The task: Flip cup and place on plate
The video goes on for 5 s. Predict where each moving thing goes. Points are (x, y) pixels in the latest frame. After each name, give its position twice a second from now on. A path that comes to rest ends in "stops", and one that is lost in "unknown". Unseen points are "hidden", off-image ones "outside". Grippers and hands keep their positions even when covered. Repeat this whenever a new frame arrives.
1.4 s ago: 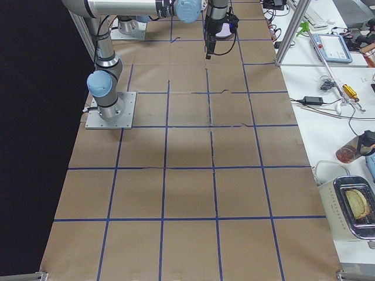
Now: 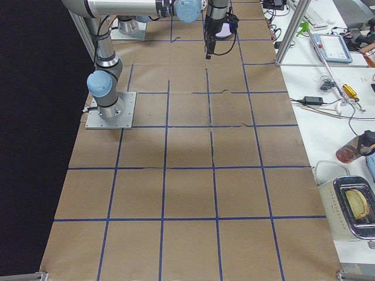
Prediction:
white cup: (203, 5) hidden hidden hidden hidden hidden hidden hidden hidden hidden (223, 27)

